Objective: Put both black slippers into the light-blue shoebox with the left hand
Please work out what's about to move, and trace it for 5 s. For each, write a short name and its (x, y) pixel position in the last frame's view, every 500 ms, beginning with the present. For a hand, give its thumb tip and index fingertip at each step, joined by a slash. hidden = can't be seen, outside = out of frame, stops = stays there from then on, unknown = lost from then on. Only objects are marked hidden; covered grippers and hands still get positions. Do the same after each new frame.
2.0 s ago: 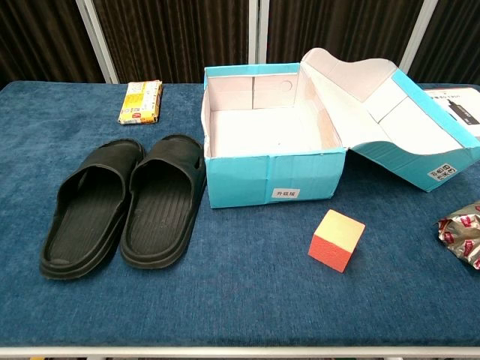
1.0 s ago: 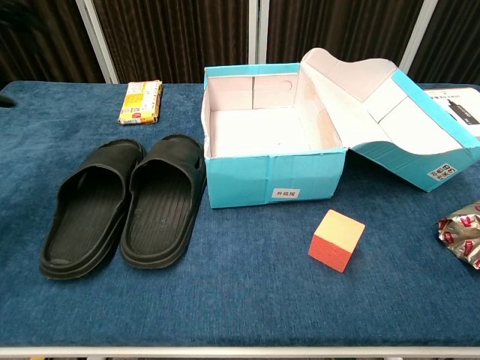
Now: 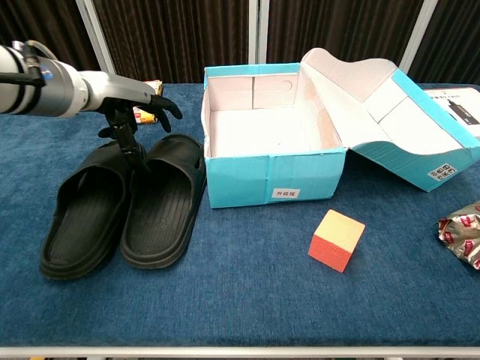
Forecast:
black slipper: (163, 200) (163, 200) (162, 197) (158, 172) (147, 126) (139, 66) (223, 54) (289, 64) (290, 92) (293, 109) (289, 111)
black slipper: (91, 209) (91, 209) (91, 209) (87, 205) (84, 201) (88, 201) stops
five-fingered robot hand: (148, 172)/(181, 118) (142, 169)/(173, 124) (140, 165)/(161, 138) (133, 145)/(152, 113) (122, 99)/(138, 70) (119, 31)/(130, 12) (202, 25)/(206, 0) (263, 40)/(257, 23) (263, 73)/(256, 53) (265, 101)/(260, 77) (263, 120)/(262, 89)

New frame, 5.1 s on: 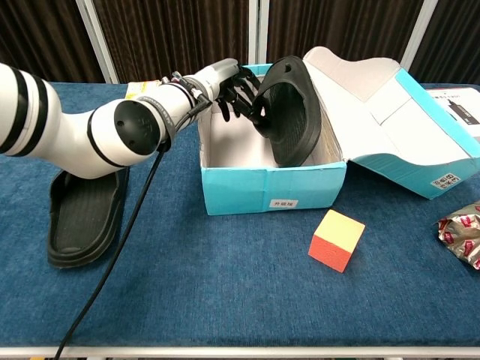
black slipper: (289, 112) (287, 112) (289, 112) (289, 112) (288, 114) (280, 122) stops
five-fingered robot hand: (263, 123)/(262, 91) (266, 127)/(266, 65) (265, 119)/(282, 49) (269, 111)/(297, 54) (276, 121)/(306, 75) (260, 136)/(283, 100) (255, 145)/(275, 110) (251, 127)/(273, 83) (201, 106)/(227, 50) (106, 139)/(133, 83) (77, 177)/(103, 125)

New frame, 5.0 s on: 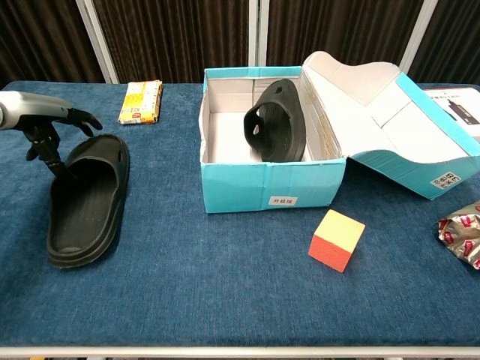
black slipper: (278, 123) (278, 123) (278, 123) (278, 123) (278, 123) (278, 123) (277, 123) (275, 123) (279, 123) (269, 121) (264, 120)
black slipper: (89, 201) (86, 199) (86, 158) (128, 82) (212, 56) (253, 75) (258, 98) (257, 110) (247, 102) (232, 102) (233, 105)
light-blue shoebox: (324, 136) (324, 136) (324, 136) (324, 136) (324, 136) (324, 136) (323, 135) (320, 133) (319, 132) (308, 128) (303, 127)
five-fingered robot hand: (75, 179)/(101, 128) (73, 174)/(93, 136) (68, 129)/(83, 97) (110, 56)/(116, 29) (197, 34)/(193, 11) (234, 54)/(227, 29) (239, 78)/(232, 53) (240, 97)/(233, 69) (236, 104)/(228, 64) (222, 111)/(218, 51) (210, 108)/(208, 41)

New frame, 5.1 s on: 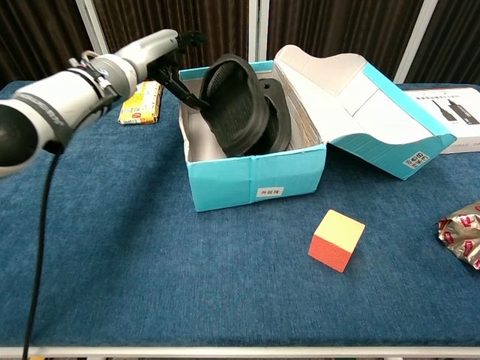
black slipper: (263, 120) (263, 120) (263, 120) (263, 120) (263, 120) (244, 116) (219, 112) (196, 112) (187, 116) stops
black slipper: (234, 105) (235, 107) (235, 107) (235, 108) (217, 110) (192, 109) (163, 107) (138, 109) (133, 112) stops
light-blue shoebox: (302, 127) (302, 127) (302, 127) (302, 127) (302, 127) (282, 126) (257, 124) (233, 125) (221, 127) stops
five-fingered robot hand: (209, 106)/(205, 40) (189, 71)/(198, 18) (252, 54)/(278, 40) (263, 80)/(286, 78) (237, 83)/(257, 84) (209, 81)/(228, 81) (182, 79)/(199, 79) (156, 80)/(174, 76) (138, 89)/(159, 68) (121, 105)/(136, 55) (132, 108)/(146, 55)

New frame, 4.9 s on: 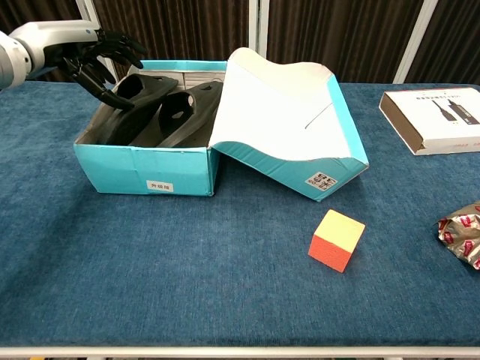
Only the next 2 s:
five-fingered robot hand: (133, 106)/(148, 52) (127, 119)/(139, 68) (120, 127)/(130, 75) (112, 105)/(122, 49) outside

